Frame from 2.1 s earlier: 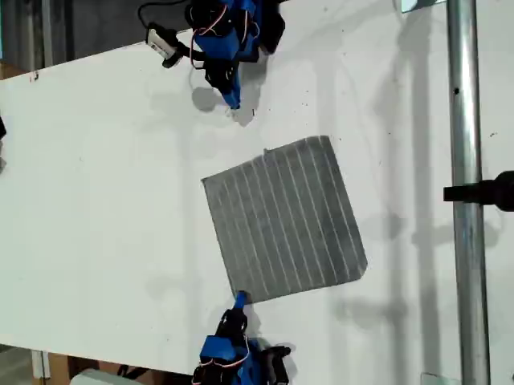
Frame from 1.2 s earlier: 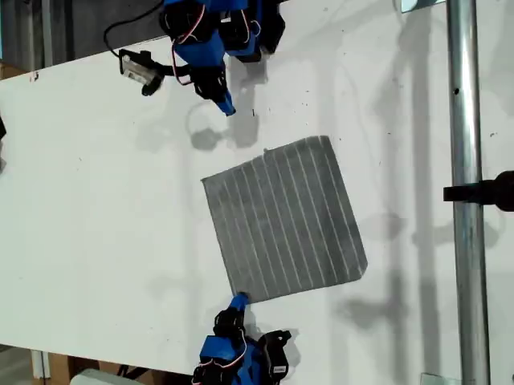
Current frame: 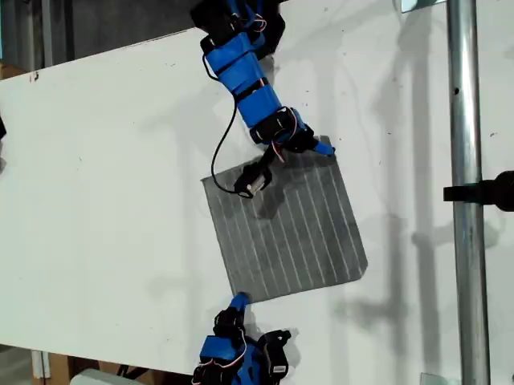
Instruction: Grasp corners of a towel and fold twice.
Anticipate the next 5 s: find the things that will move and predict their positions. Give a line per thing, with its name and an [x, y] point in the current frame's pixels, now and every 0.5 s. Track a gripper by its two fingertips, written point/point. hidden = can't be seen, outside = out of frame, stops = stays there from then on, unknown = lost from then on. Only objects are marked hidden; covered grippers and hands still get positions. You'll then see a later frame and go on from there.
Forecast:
grey striped towel: [284, 220] [282, 220] [281, 220] [281, 220] [280, 221] [280, 221] [280, 221] [275, 223] [272, 225] [265, 227] [245, 231]
robot's left gripper: [245, 294]/[245, 294] [245, 294]/[245, 294] [249, 300]/[249, 300] [272, 301]/[272, 301] [288, 287]/[309, 276] [312, 277]/[336, 263] [331, 275]/[354, 260] [332, 275]/[339, 268] [330, 275]/[330, 275] [287, 287]/[288, 287] [241, 301]/[241, 300]
robot's right gripper: [299, 135]/[273, 118] [301, 146]/[295, 142] [301, 151]/[300, 151] [299, 153]/[299, 152] [299, 153]/[298, 153] [299, 154]/[298, 154] [300, 156]/[300, 156] [301, 157]/[300, 157] [306, 153]/[306, 153] [263, 168]/[263, 168] [201, 190]/[201, 190]

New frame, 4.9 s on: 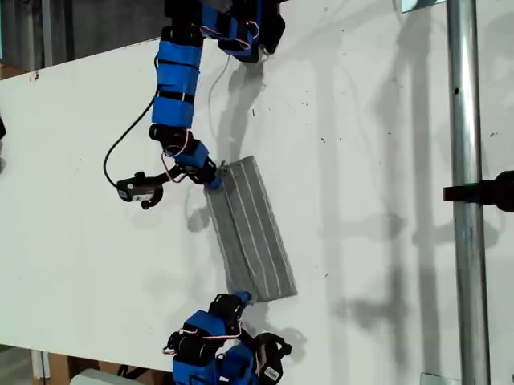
grey striped towel: [248, 230] [242, 232] [246, 231] [245, 231] [244, 232] [246, 225] [248, 199] [249, 161] [249, 160] [249, 155] [249, 155]
robot's left gripper: [246, 300]/[246, 299] [254, 295]/[254, 295] [268, 291]/[269, 288] [277, 311]/[280, 305] [276, 319]/[275, 320] stops
robot's right gripper: [212, 186]/[212, 185] [219, 188]/[219, 188] [235, 178]/[234, 177] [215, 158]/[206, 140] [207, 149]/[206, 129] [225, 180]/[224, 169] [231, 142]/[231, 142] [230, 134]/[230, 134] [232, 128]/[232, 128] [232, 92]/[236, 64] [250, 80]/[247, 44]

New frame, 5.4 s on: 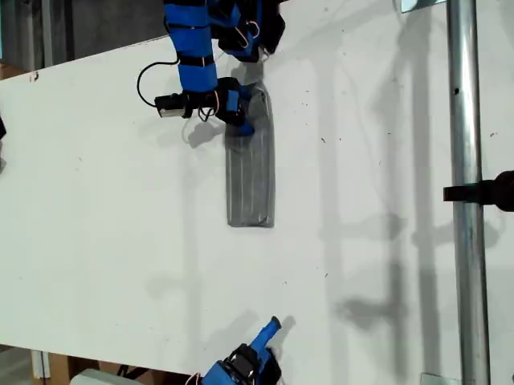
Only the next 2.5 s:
grey striped towel: [250, 156] [249, 172] [248, 189] [247, 220] [251, 235] [256, 244]
robot's right gripper: [248, 103]/[247, 78] [249, 133]/[249, 132] [236, 156]/[236, 155] [234, 200]/[234, 198] [203, 240]/[205, 234] [215, 190]/[216, 182]

